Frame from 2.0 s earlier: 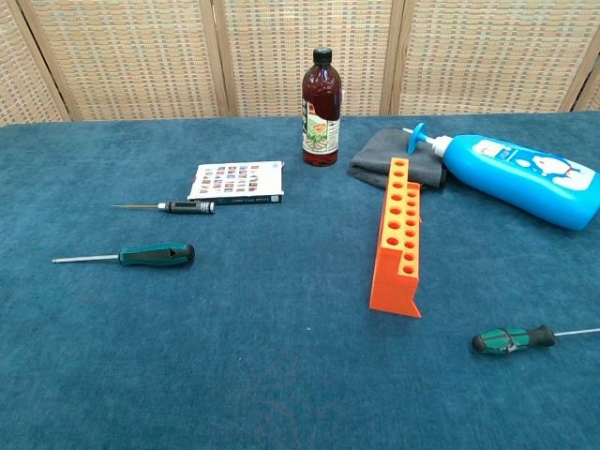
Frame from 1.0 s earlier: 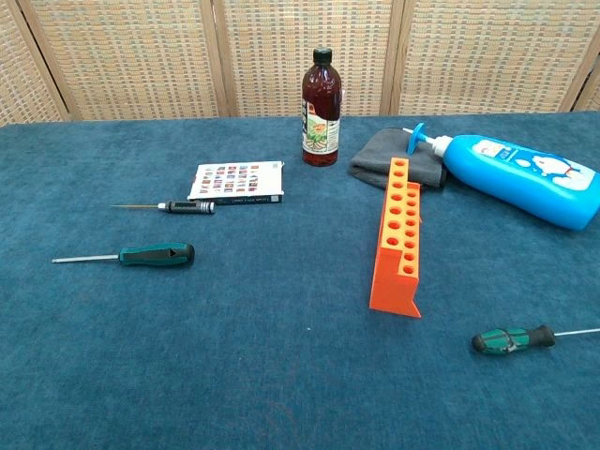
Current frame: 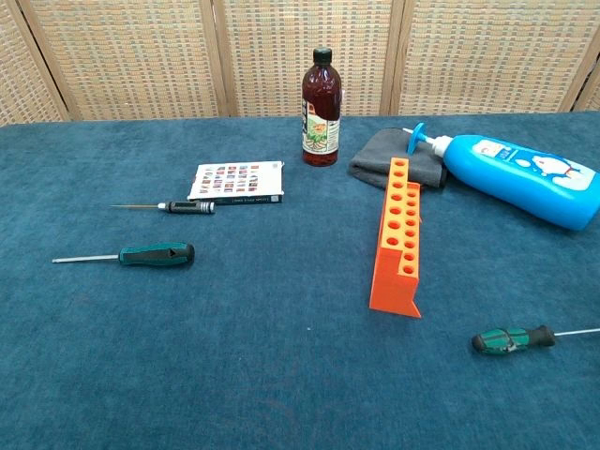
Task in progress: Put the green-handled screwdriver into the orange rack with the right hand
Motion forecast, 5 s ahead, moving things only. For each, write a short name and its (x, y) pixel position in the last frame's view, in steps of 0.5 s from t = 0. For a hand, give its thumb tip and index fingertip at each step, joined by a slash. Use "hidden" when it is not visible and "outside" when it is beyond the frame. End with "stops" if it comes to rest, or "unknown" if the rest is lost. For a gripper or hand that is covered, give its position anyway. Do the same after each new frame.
green and black screwdriver: (521, 339) (521, 339) (521, 339) (521, 339) (521, 339) (522, 341) (526, 347) (533, 316) (543, 248) (571, 141) (551, 61)
five-fingered robot hand: outside (577, 341)/(543, 282) (543, 347)/(513, 294) (519, 360)/(493, 314) (510, 363)/(487, 320) (506, 363)/(487, 325) (498, 365)/(491, 334) (503, 331)/(503, 301) (529, 247)/(534, 218) (569, 116)/(577, 90) (562, 12)/(573, 0)

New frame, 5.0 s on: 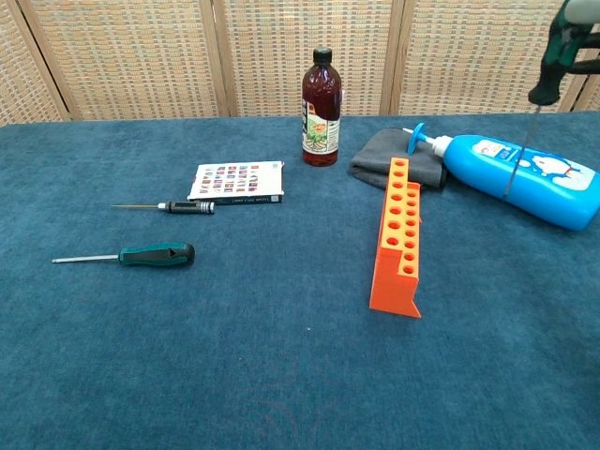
green and black screwdriver: (555, 64) (489, 27) (452, 47) (426, 59) (421, 63) (421, 69) (422, 78) (424, 86) (428, 91) (428, 119) (424, 136)
five-fingered robot hand: (566, 13)/(577, 0) (501, 1)/(511, 0) (455, 0)/(465, 0) (425, 18)/(436, 12) (420, 23)/(431, 18) (420, 31)/(431, 25) (420, 42)/(431, 37) (422, 52)/(433, 45) (426, 58)/(438, 52) (431, 89)/(443, 83) (432, 106)/(443, 98)

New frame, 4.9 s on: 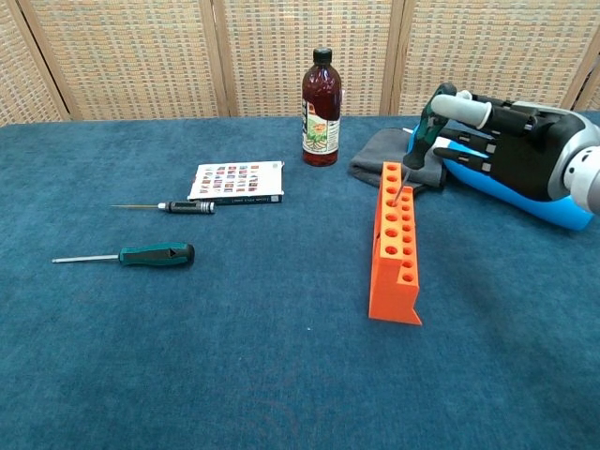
green and black screwdriver: (425, 134) (422, 150) (416, 166) (414, 181) (415, 190) (414, 187) (407, 185) (405, 183) (393, 183) stops
five-fingered robot hand: (432, 104)/(443, 97) (431, 121)/(442, 110) (425, 138)/(435, 123) (424, 143)/(426, 128) (425, 143)/(420, 128) (423, 134)/(415, 119) (397, 125)/(388, 109) (388, 119)/(377, 102) (391, 115)/(380, 98) (425, 110)/(414, 89) (485, 138)/(471, 98)

